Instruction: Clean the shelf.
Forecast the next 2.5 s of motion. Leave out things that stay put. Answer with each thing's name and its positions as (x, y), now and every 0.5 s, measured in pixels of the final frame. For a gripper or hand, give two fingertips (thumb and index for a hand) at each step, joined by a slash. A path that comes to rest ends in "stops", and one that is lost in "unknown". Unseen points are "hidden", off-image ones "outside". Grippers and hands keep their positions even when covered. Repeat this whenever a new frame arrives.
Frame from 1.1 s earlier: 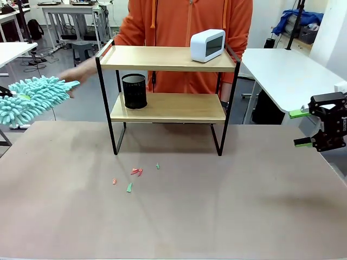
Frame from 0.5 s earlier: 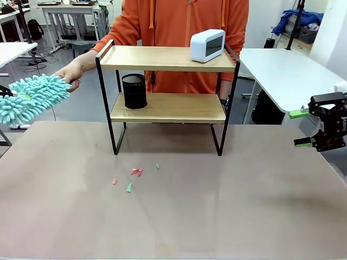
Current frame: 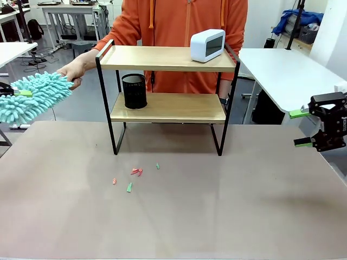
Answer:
turquoise microfiber duster: (36, 96) (56, 85) (92, 67) (127, 48) (155, 33) (151, 30)
left gripper: (32, 94)/(32, 118) (43, 83)/(44, 113) (50, 88)/(52, 118) (57, 92)/(60, 124) (62, 96)/(66, 129) (62, 96)/(66, 129)
hand on the left: (66, 81)/(59, 79) (82, 76)/(76, 75) (110, 74)/(107, 76) (138, 72)/(138, 78) (160, 69)/(161, 78) (155, 68)/(155, 76)

